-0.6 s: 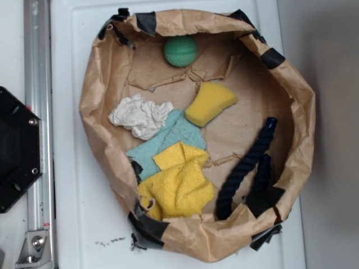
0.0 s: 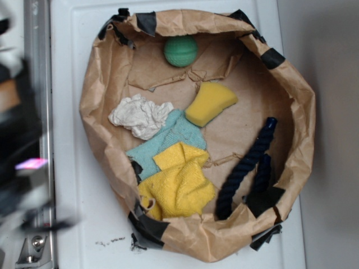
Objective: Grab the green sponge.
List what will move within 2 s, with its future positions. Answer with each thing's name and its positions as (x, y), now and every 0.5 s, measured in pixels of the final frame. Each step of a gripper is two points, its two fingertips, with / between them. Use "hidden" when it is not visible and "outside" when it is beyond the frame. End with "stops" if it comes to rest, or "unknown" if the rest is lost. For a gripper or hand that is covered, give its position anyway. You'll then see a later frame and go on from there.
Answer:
yellow and green sponge: (211, 104) (211, 104) (211, 104) (200, 97) (194, 92)
black robot gripper: outside (136, 102)/(146, 130) (203, 94)/(220, 113) (195, 85)/(206, 108) (191, 80)/(198, 105)

